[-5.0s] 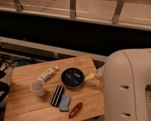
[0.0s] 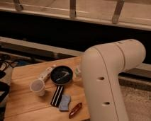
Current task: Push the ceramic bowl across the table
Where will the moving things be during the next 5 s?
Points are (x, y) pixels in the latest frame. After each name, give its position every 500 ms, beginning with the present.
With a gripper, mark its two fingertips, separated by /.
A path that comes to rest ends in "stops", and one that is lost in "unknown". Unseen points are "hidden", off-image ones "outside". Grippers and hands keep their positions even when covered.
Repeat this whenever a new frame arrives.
black ceramic bowl: (62, 76) (61, 75) (60, 75) (59, 74) (58, 74) (57, 73) (56, 73) (56, 73) (56, 73) (55, 70) (54, 69)
white patterned tube: (46, 74) (46, 73) (45, 73) (44, 73) (43, 72) (42, 72) (41, 71) stops
robot's right gripper: (73, 80)/(74, 80) (67, 80)/(69, 80) (62, 82)/(68, 80) (60, 83)/(66, 81) (58, 83)/(61, 83) (58, 84)/(61, 83) (57, 86)/(60, 85) (58, 85)/(61, 84) (60, 82)/(63, 81) (59, 80)/(62, 79) (59, 79)/(62, 78)

